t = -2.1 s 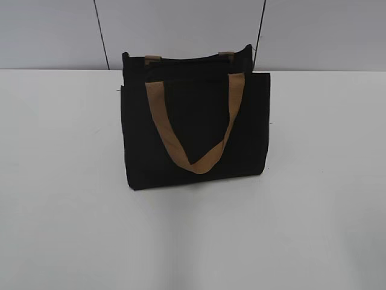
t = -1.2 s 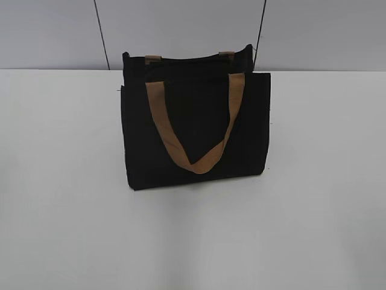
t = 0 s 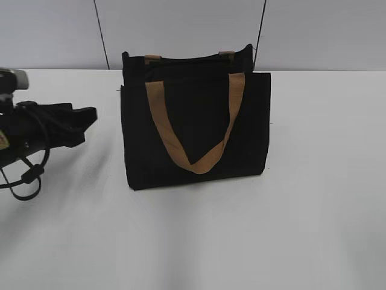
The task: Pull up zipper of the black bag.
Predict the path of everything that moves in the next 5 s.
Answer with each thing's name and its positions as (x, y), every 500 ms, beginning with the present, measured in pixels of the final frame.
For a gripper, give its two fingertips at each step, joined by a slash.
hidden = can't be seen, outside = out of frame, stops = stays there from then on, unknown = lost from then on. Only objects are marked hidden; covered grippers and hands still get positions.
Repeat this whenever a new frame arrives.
metal zipper pull: hidden hidden hidden hidden hidden (125, 66) (126, 62) (126, 57) (127, 55) (126, 54) (127, 50)
robot's left gripper: (71, 109)/(92, 113) (125, 125)/(137, 133) (136, 122)/(146, 131) (142, 127)/(142, 127) (116, 80)/(117, 80) (98, 43)/(98, 43) (109, 44)/(110, 45) (104, 23)/(104, 23) (104, 24)/(105, 25) (104, 24)/(105, 25) (106, 21)/(107, 21)
robot's right gripper: outside outside outside outside outside outside outside (269, 123)/(289, 103) (167, 82)/(186, 64) (114, 79)/(135, 65) (114, 75)/(129, 67)

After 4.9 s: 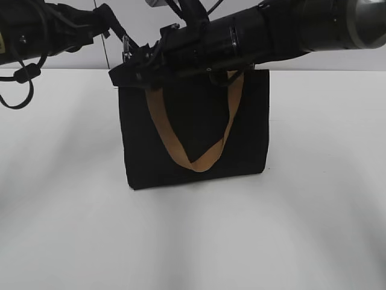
metal zipper pull: (127, 51) (130, 49) (125, 42) (159, 48) (193, 53) (214, 59) (228, 64) stops
robot's left gripper: (106, 21)/(107, 21) (105, 24)/(106, 24) (87, 51)/(87, 51) (84, 74)/(85, 74) (79, 83)/(80, 83) (78, 84)/(78, 84) (67, 89)/(91, 92) (58, 110)/(85, 110) outside/(18, 105) outside outside
robot's right gripper: (112, 78)/(128, 69) (124, 65)/(129, 64) (123, 53)/(123, 53) (147, 52)/(147, 52) (190, 55)/(190, 55) (245, 49)/(245, 49) (235, 56)/(251, 56) (247, 76)/(267, 68) (288, 129)/(310, 114) outside outside

